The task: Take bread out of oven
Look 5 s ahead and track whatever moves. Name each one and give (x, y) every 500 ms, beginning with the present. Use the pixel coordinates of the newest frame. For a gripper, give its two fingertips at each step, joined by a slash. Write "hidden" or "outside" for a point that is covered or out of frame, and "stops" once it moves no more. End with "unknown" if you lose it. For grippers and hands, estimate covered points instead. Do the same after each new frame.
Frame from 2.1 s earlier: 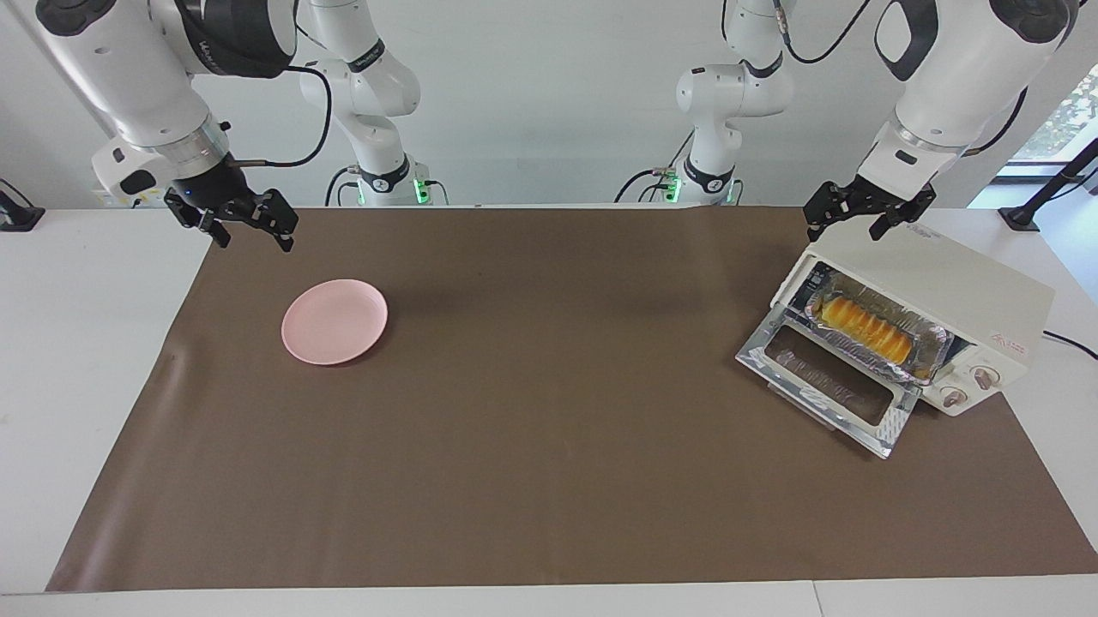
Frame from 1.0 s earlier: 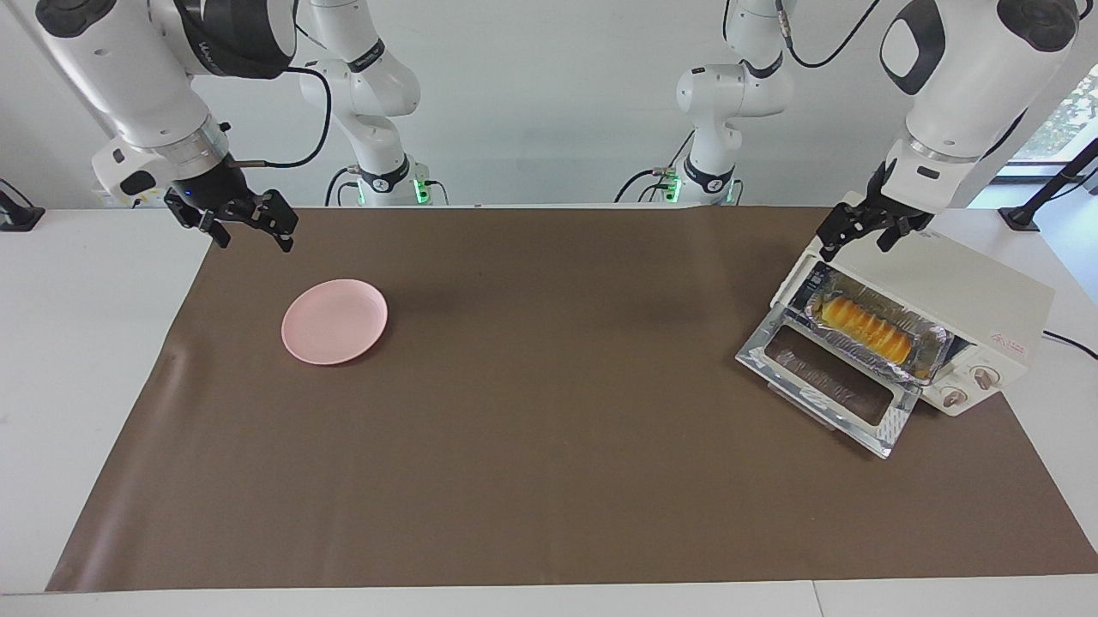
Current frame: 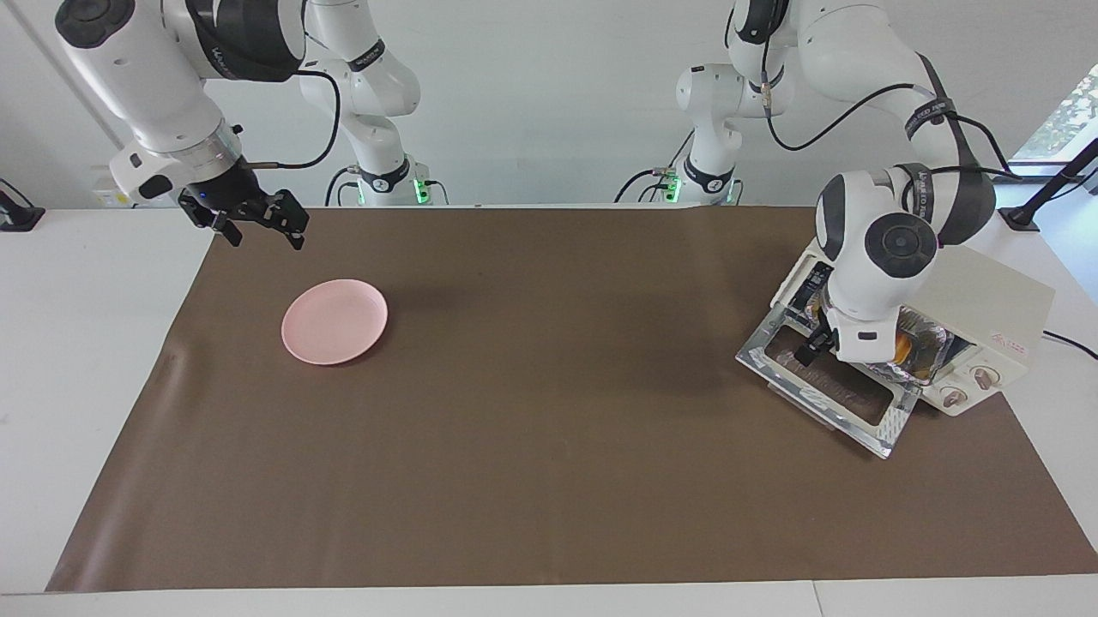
foil tray: (870, 329) (870, 329) (870, 329) (870, 329) (870, 329) (870, 329) (871, 329) (875, 328) (872, 335) (843, 340) (766, 351)
ridged yellow bread loaf: (866, 329) (866, 329) (866, 329) (866, 329) (866, 329) (866, 329) (867, 329) (869, 330) (863, 335) (834, 342) (760, 355)
robot's left gripper: (816, 362)/(850, 326) (831, 373)/(862, 334) (840, 375)/(870, 335) (840, 380)/(869, 341) (836, 381)/(865, 343) (837, 380)/(861, 347) (846, 373)/(866, 345) (854, 365)/(865, 350) (850, 360)/(850, 359) (800, 370)/(800, 369) (721, 381)/(722, 380)

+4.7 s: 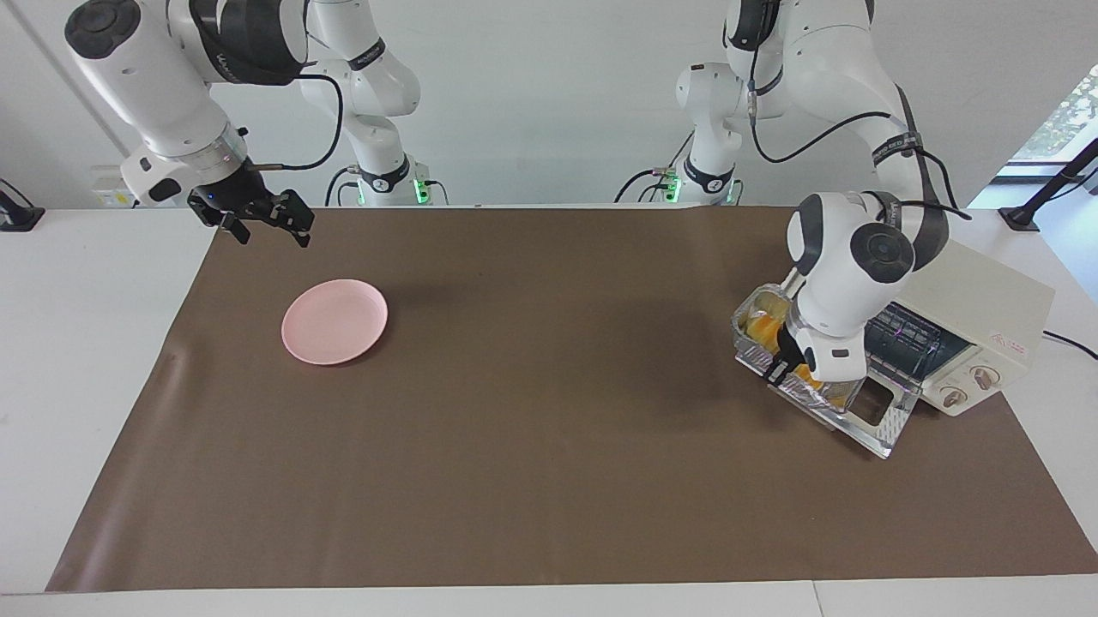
foil tray: (799, 348) (738, 354) (677, 360) (618, 356) (557, 346) (530, 337) stops
ridged yellow bread loaf: (794, 351) (731, 358) (668, 365) (608, 357) (550, 344) (525, 338) (526, 343) stops
robot's left gripper: (764, 379)/(764, 378) (683, 375)/(684, 375) (630, 375)/(631, 374) (554, 367)/(555, 367) (499, 337)/(500, 337) (497, 347)/(498, 346) (499, 354)/(500, 354) (479, 356)/(514, 350) (491, 365)/(538, 352) (581, 352)/(632, 338) (761, 328)/(807, 305)
robot's right gripper: (246, 239)/(302, 242) (238, 242)/(293, 246) (234, 242)/(288, 248) (231, 245)/(285, 251) (232, 247)/(284, 254) (231, 250)/(283, 257) (229, 256)/(282, 263) (243, 257)/(297, 263) (284, 289)/(340, 289) (338, 337)/(392, 332) (419, 362)/(470, 354)

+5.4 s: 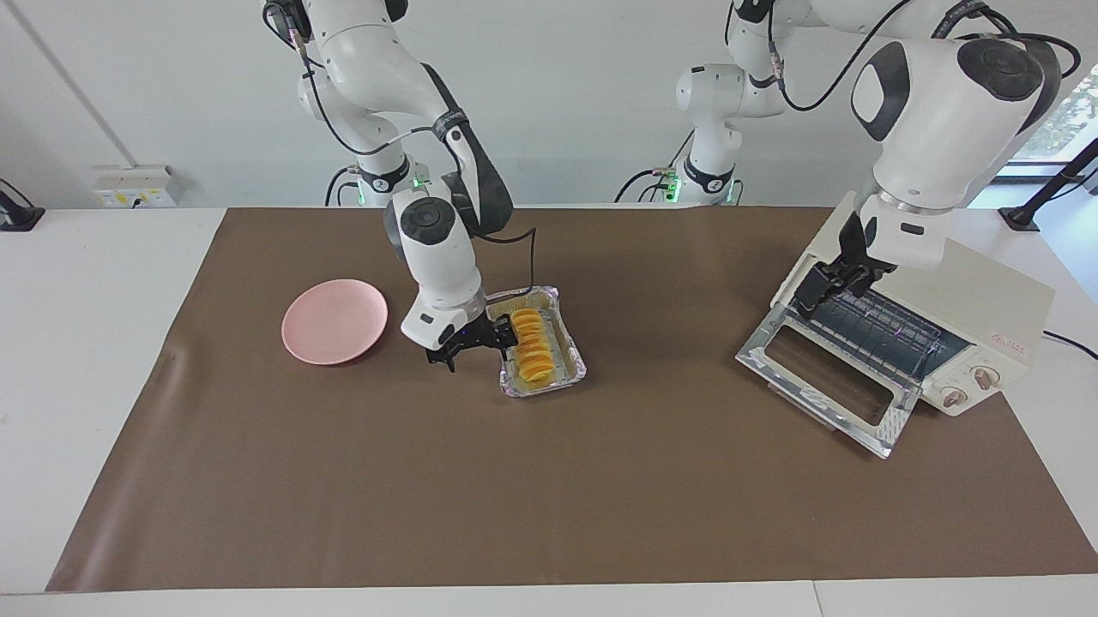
foil tray: (532, 341) (532, 341) (525, 344) (522, 342) (409, 369) (325, 405) (313, 425) stops
ridged yellow bread loaf: (532, 344) (532, 344) (525, 347) (519, 344) (412, 370) (331, 405) (318, 425) stops
robot's left gripper: (810, 314)/(857, 293) (818, 278)/(869, 262) (819, 250)/(874, 243) (817, 246)/(873, 243) (819, 249)/(877, 249) stops
robot's right gripper: (452, 368)/(501, 358) (463, 370)/(510, 360) (481, 372)/(497, 368) (489, 371)/(490, 371) (395, 397)/(396, 397) (266, 443)/(267, 443) (268, 462)/(269, 462) (283, 453)/(283, 453) (265, 449)/(298, 444) (285, 436)/(339, 427) (296, 436)/(348, 429)

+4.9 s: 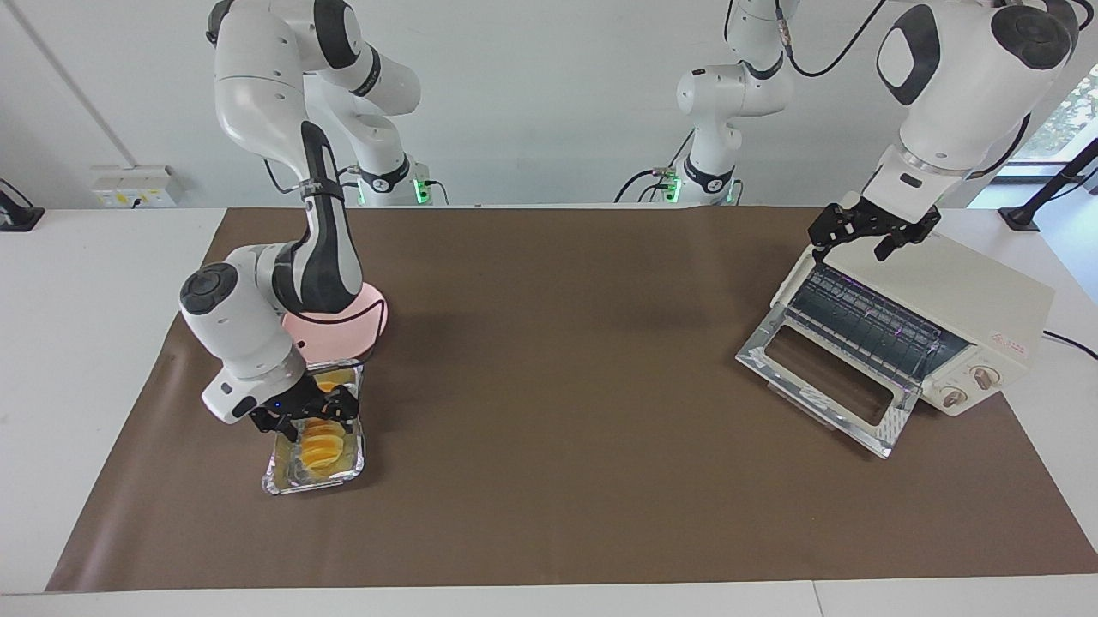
ridged yellow bread loaf: (323, 425) (323, 425) (329, 423) (318, 384) (329, 322) (337, 294) (333, 306) (341, 319) stops
robot's right gripper: (295, 437)/(347, 430) (305, 431)/(350, 425) (322, 429)/(333, 428) (306, 400)/(318, 398) (319, 323)/(331, 322) (330, 294)/(342, 293) (322, 310)/(334, 310) (326, 322)/(348, 320) (298, 318)/(346, 315) (239, 286)/(297, 283) (195, 233)/(260, 234)

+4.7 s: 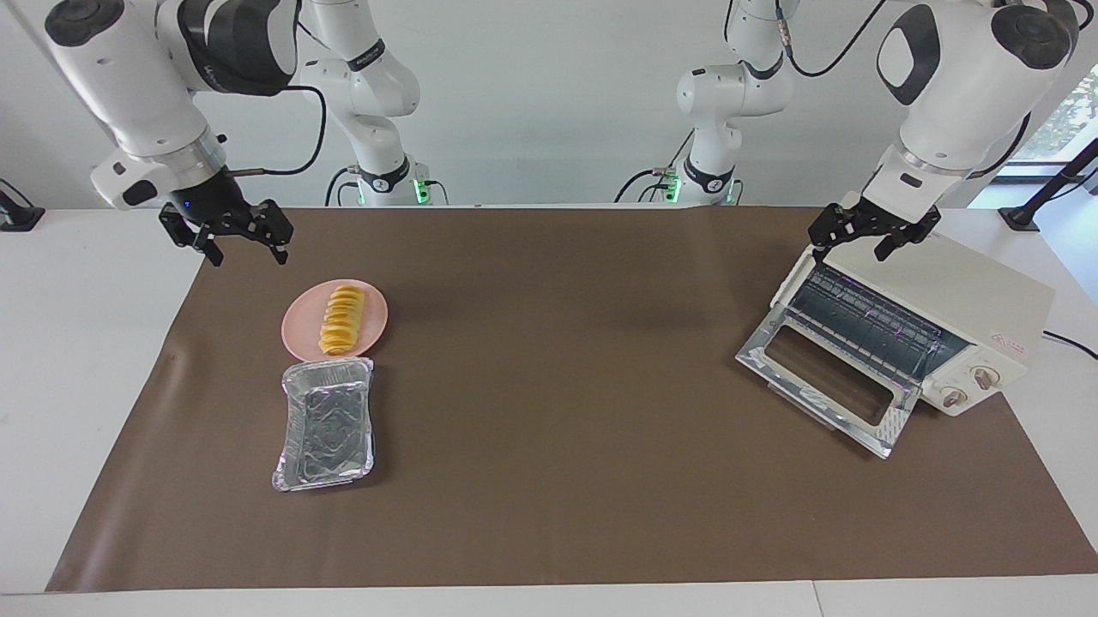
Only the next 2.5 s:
robot's right gripper: (221, 261)/(281, 260) (187, 238)/(252, 240) (198, 245)/(262, 247) (192, 241)/(255, 244) stops

